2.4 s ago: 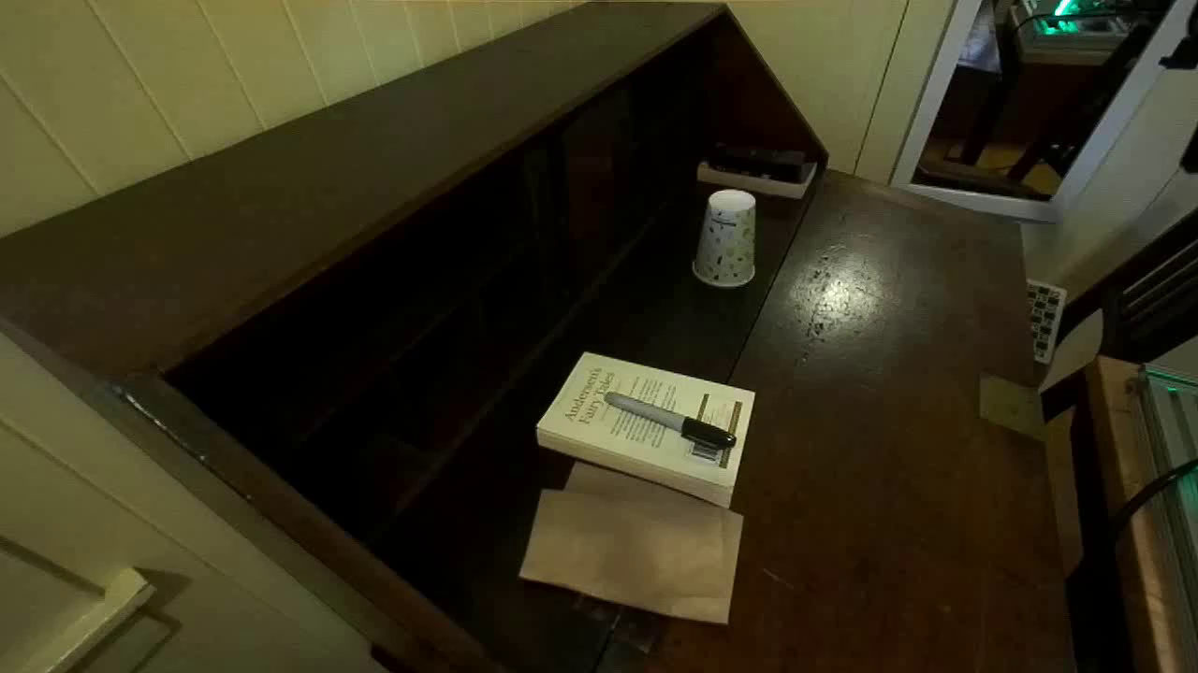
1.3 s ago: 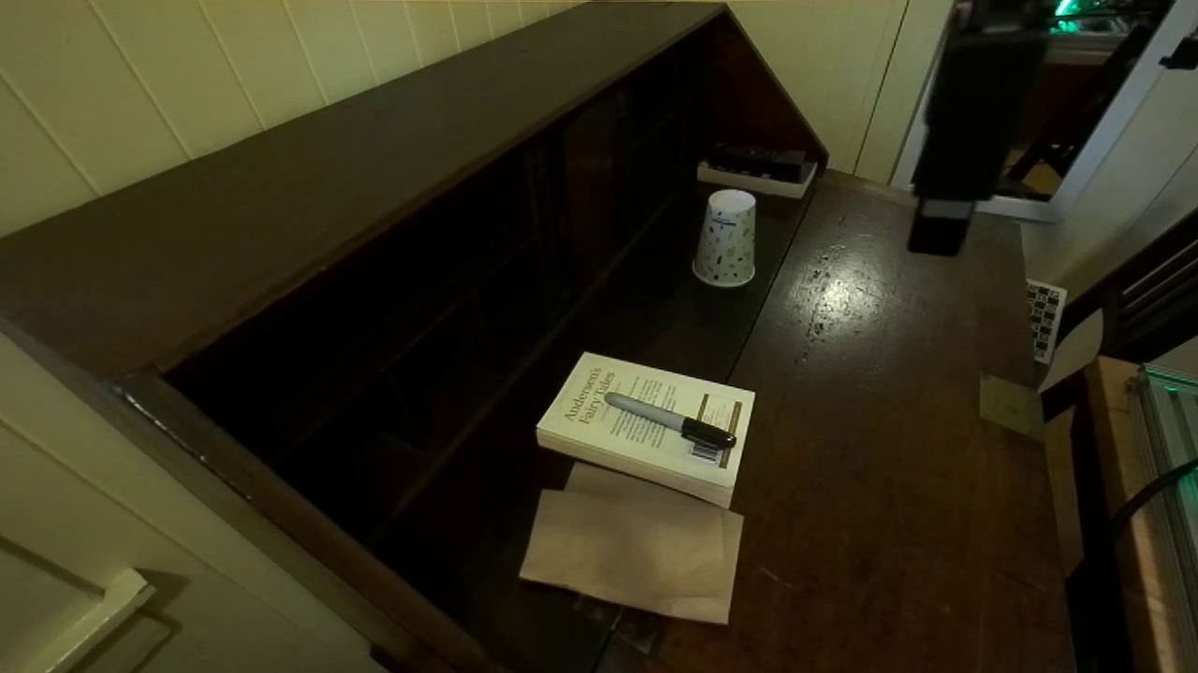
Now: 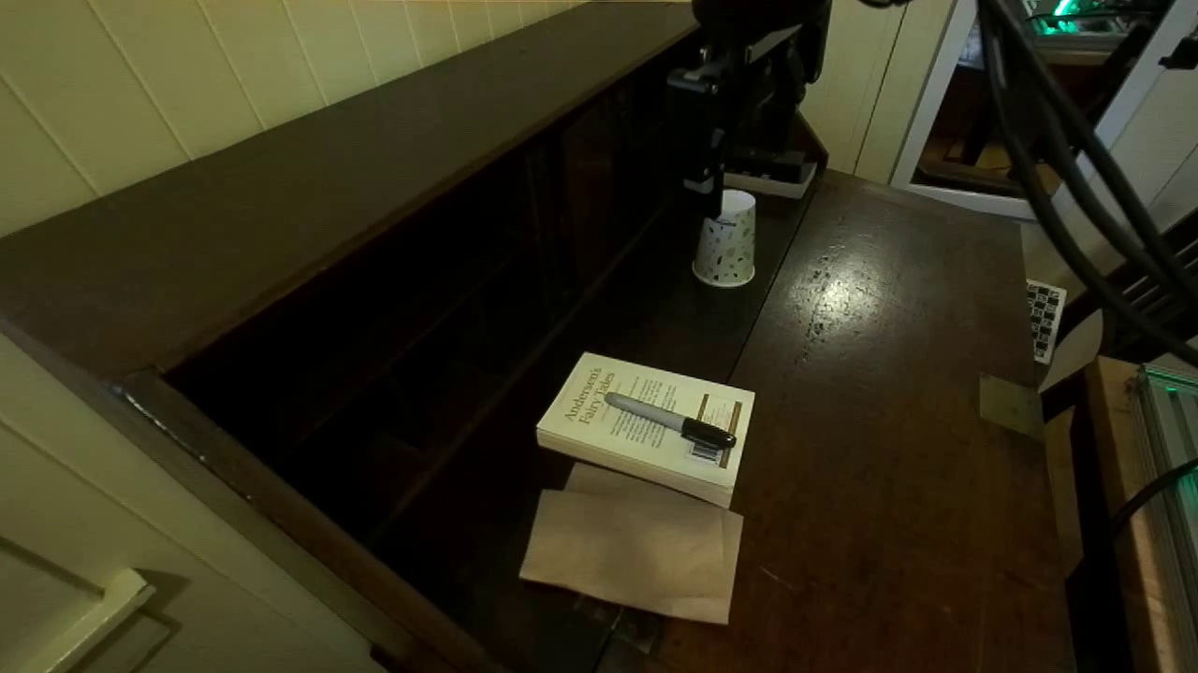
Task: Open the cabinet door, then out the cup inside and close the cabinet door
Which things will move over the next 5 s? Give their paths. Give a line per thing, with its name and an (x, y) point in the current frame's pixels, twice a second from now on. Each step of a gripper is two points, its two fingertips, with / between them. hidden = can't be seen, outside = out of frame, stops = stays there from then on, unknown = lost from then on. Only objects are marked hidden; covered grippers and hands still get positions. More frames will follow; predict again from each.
gripper: (770, 147)/(706, 205) (765, 150)/(697, 203) (712, 159)/(646, 209) (677, 167)/(610, 210) (671, 166)/(601, 200) (654, 176)/(585, 203) (634, 169)/(567, 196) (635, 168)/(569, 194) (625, 165)/(559, 190) (619, 170)/(553, 194) (616, 174)/(550, 196)

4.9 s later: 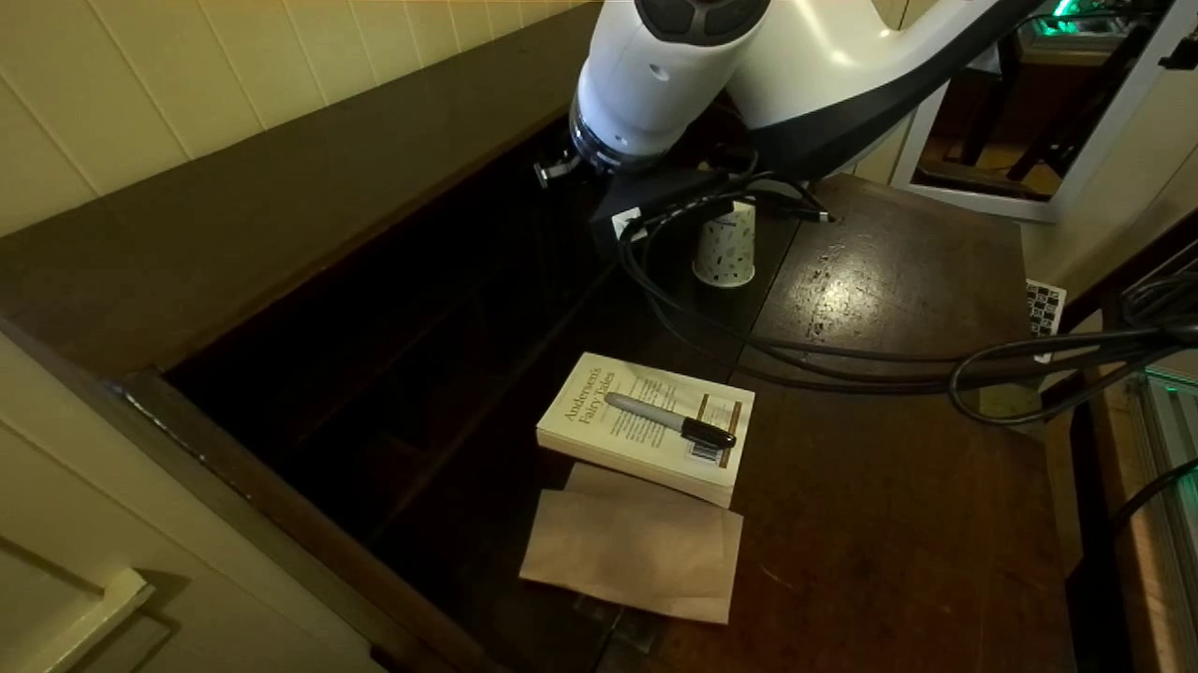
gripper: (617, 173)/(551, 196) (615, 175)/(550, 198) (614, 171)/(548, 195) (614, 174)/(547, 195) (613, 179)/(546, 195) (612, 185)/(544, 196) (614, 181)/(546, 194) (617, 174)/(552, 196) (620, 170)/(558, 201) (626, 153)/(565, 191) (641, 141)/(581, 184)

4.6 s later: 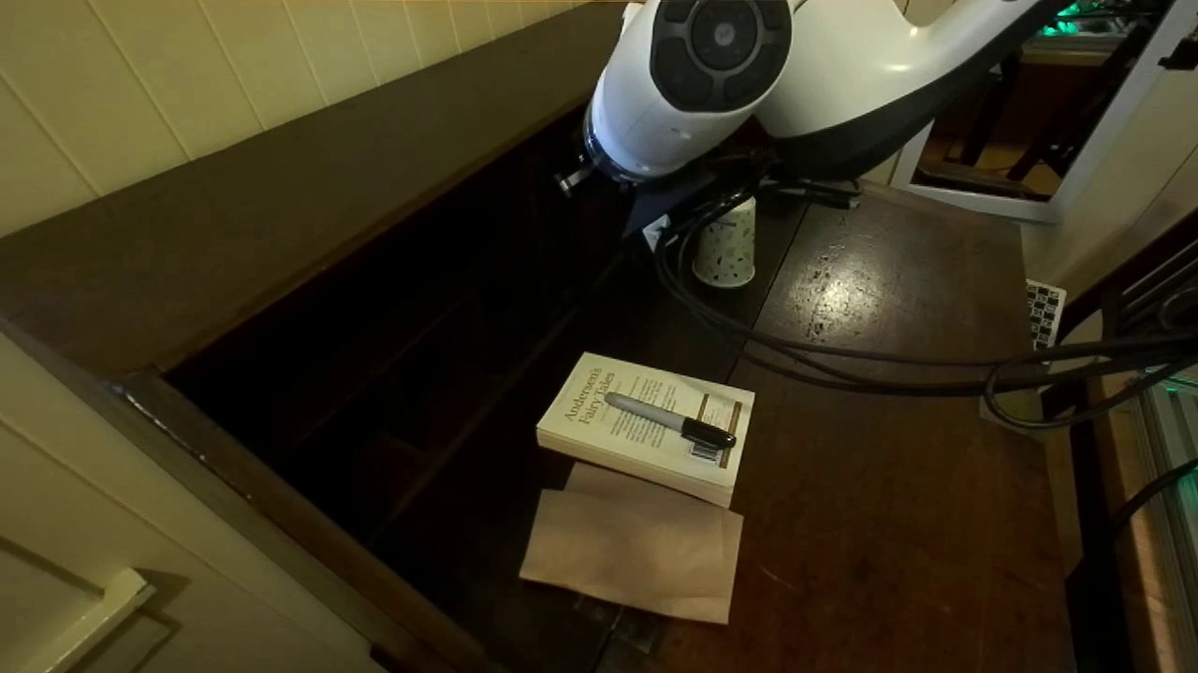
dark wooden cabinet door: (595, 198) (608, 200) (616, 200) (642, 195) (658, 184) (664, 179) stops
gripper: (629, 149)/(568, 187) (643, 140)/(584, 184) (657, 138)/(598, 185) (707, 101)/(645, 146) (735, 70)/(671, 114) (748, 67)/(683, 112) (767, 60)/(702, 103) (753, 69)/(689, 109) (765, 73)/(697, 110) (765, 122)/(700, 154) (798, 136)/(736, 170)

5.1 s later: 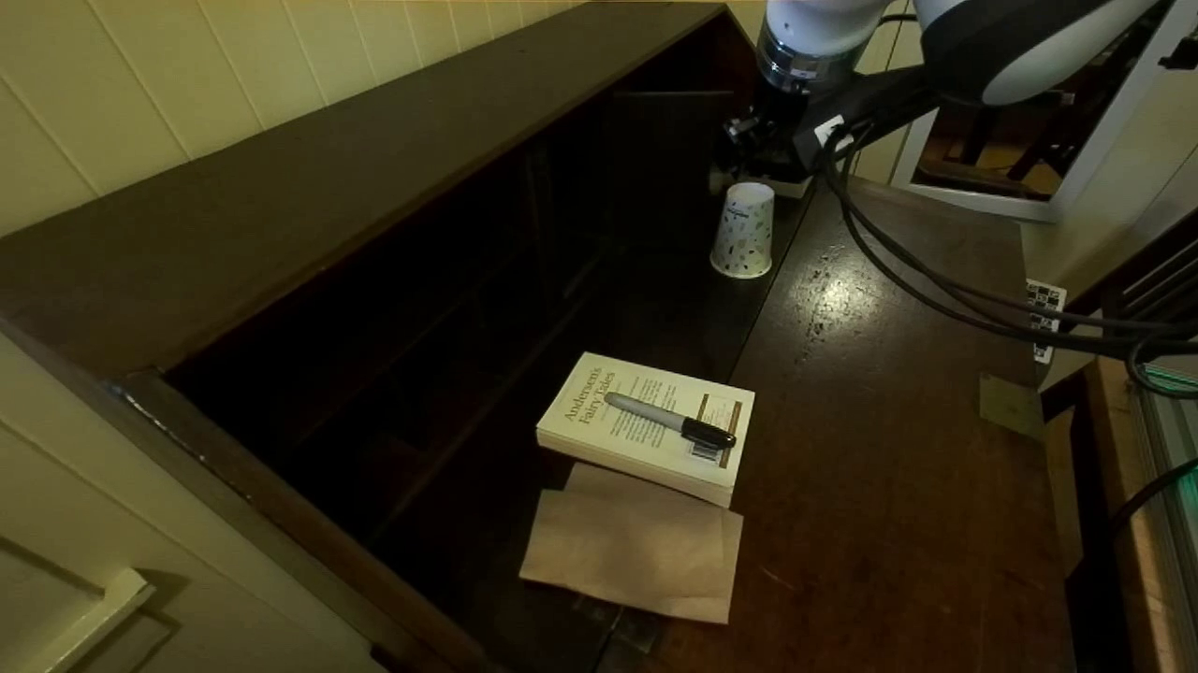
white patterned paper cup: (743, 232) (743, 232) (743, 232) (743, 232) (743, 232) (742, 233) (739, 234) (734, 236) (711, 242) (687, 242) (657, 224)
gripper: (798, 136)/(736, 170) (797, 137)/(736, 171) (799, 157)/(738, 187) (785, 170)/(728, 196) (783, 181)/(728, 206) (783, 183)/(728, 207) (769, 192)/(732, 209) (756, 197)/(721, 214) (733, 208)/(701, 229) (706, 197)/(675, 219) (674, 179)/(643, 200)

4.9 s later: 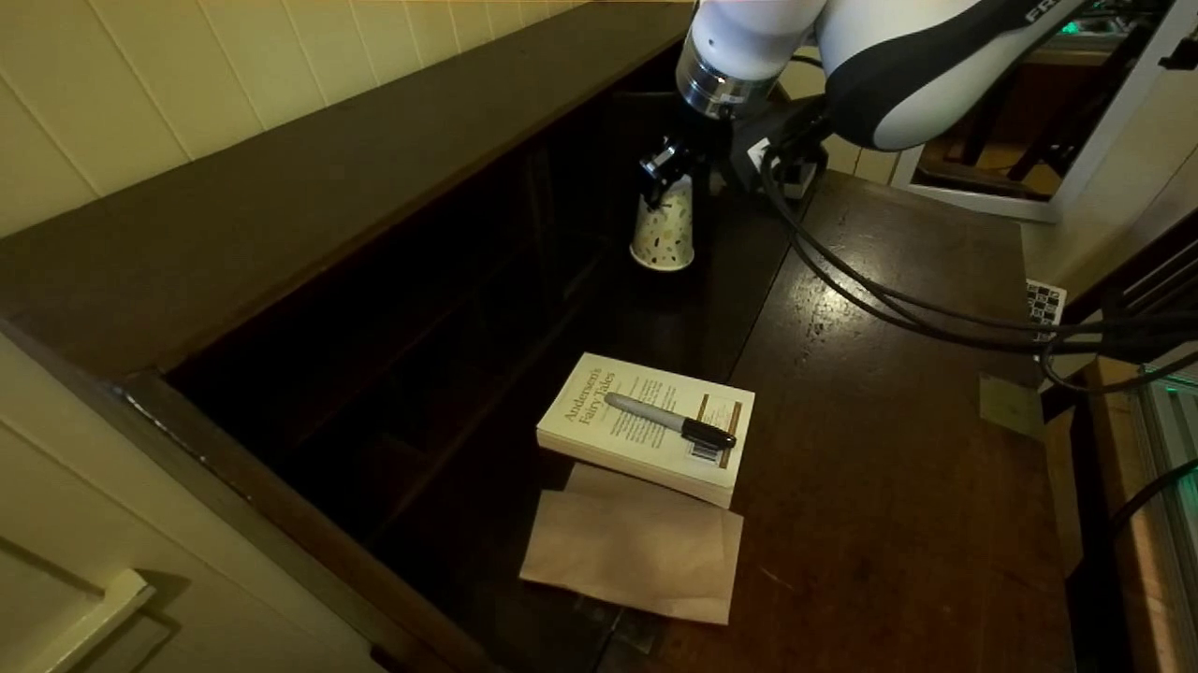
white patterned paper cup: (665, 222) (635, 229) (614, 228) (601, 225) (589, 229) (588, 231) (584, 233) stops
gripper: (683, 179)/(652, 200) (652, 186)/(621, 207) (630, 185)/(600, 206) (618, 183)/(588, 203) (603, 190)/(573, 210) (603, 192)/(573, 212) (599, 195)/(570, 215) (594, 197)/(568, 219) (586, 197)/(563, 223) (583, 194)/(560, 221) (595, 172)/(559, 213)

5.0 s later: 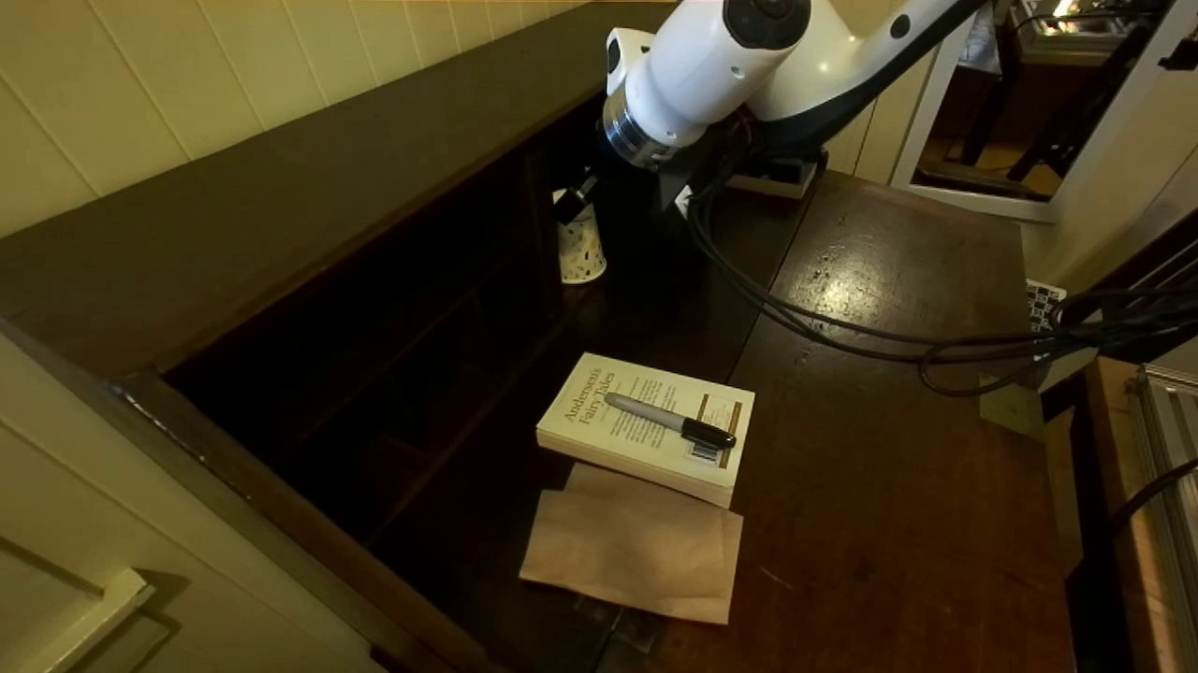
gripper: (595, 172)/(559, 213) (598, 170)/(559, 212) (602, 167)/(561, 209) (631, 150)/(583, 193) (671, 159)/(621, 201) (652, 180)/(627, 200) (620, 203)/(620, 203) (604, 210)/(603, 210) (593, 208)/(592, 208) stops

